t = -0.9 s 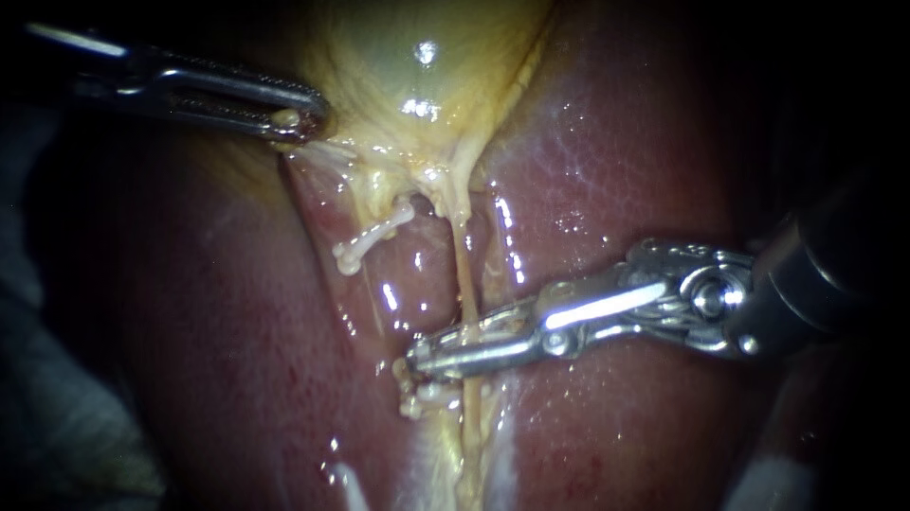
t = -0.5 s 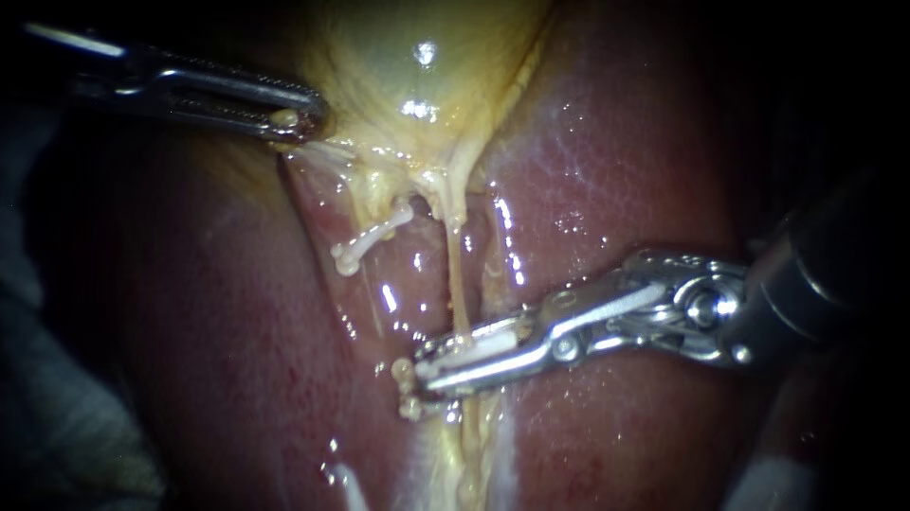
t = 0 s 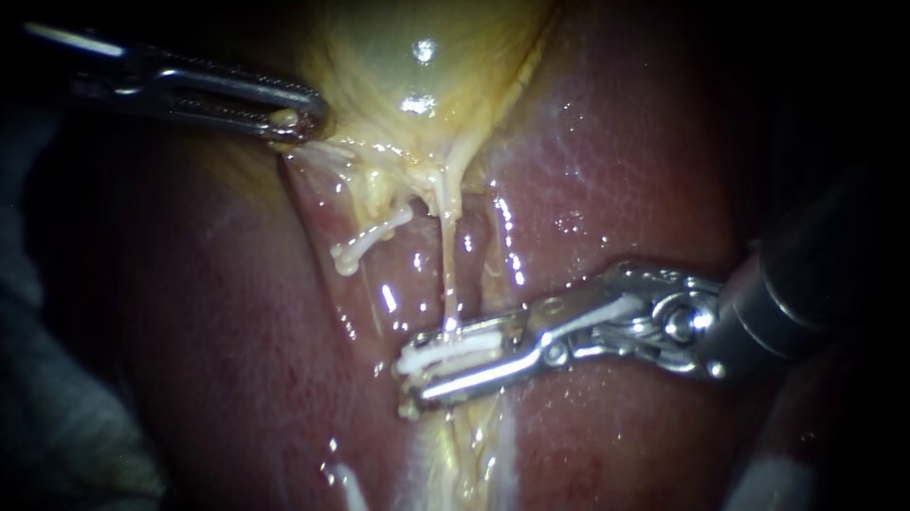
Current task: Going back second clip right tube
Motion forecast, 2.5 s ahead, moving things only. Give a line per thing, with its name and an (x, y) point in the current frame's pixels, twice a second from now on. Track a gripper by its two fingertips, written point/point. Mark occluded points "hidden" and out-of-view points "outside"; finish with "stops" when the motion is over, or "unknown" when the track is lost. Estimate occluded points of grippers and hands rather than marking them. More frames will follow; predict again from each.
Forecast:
right gripper: (405, 348)/(407, 397) (400, 336)/(400, 380) (419, 307)/(408, 358) (454, 275)/(433, 333) (508, 267)/(499, 339) (567, 253)/(566, 339)

